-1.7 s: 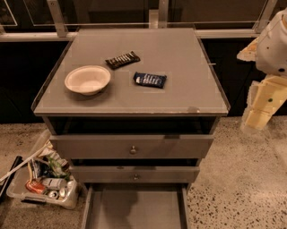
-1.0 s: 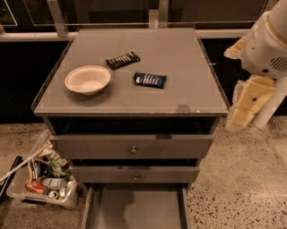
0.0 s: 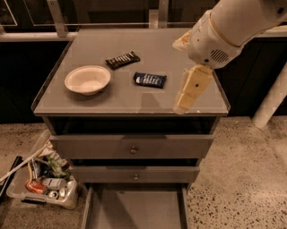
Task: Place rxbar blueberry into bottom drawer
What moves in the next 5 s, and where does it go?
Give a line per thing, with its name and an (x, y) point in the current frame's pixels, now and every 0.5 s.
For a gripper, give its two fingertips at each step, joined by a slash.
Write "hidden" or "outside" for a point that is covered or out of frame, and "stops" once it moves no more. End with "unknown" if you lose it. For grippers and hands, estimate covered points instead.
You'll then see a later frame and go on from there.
robot gripper: (178, 111)/(174, 45) (174, 112)/(168, 47) (169, 109)/(162, 47) (163, 104)/(155, 46) (162, 98)/(155, 44) (162, 90)/(156, 41) (163, 89)/(157, 44) (162, 91)/(157, 50) (158, 92)/(154, 55) (155, 94)/(152, 60) (153, 93)/(151, 65)

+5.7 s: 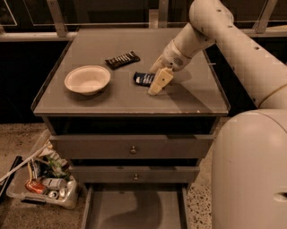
blue rxbar blueberry: (150, 80) (149, 82) (149, 83) (151, 83) (156, 82) (163, 83) (173, 94) (182, 109) (185, 127) (182, 145) (180, 150)
robot gripper: (152, 93)/(150, 72) (151, 89)/(149, 74) (150, 87)/(149, 75) (152, 87)/(151, 75) (157, 88)/(155, 74) (165, 89)/(162, 74) (174, 101)/(172, 84) (183, 117)/(182, 98) (185, 136)/(185, 116) (181, 154)/(183, 135) (178, 158)/(181, 140)

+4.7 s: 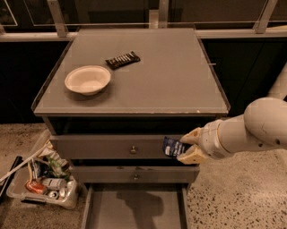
blue rxbar blueberry: (180, 150) (177, 152) (169, 160) (164, 168) (160, 176) (157, 182) (157, 183) (154, 185) (152, 190) (153, 197) (151, 199)
robot gripper: (178, 158)/(181, 140) (176, 161)/(178, 143) (167, 169)/(170, 150) (163, 176)/(166, 159) (159, 184)/(162, 168) (156, 189)/(159, 175) (156, 190)/(159, 176) (152, 193)/(155, 179) (149, 197)/(153, 183) (151, 204)/(154, 190) (149, 206)/(152, 192)

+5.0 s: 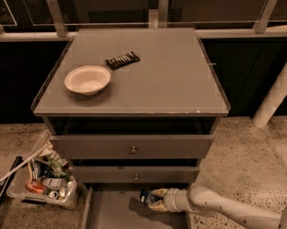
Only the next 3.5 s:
blue rxbar blueberry: (151, 199) (147, 203) (146, 205) (145, 206) stops
robot gripper: (149, 206)/(152, 192) (146, 210)/(149, 197) (144, 212)/(147, 199) (143, 213)/(146, 200) stops

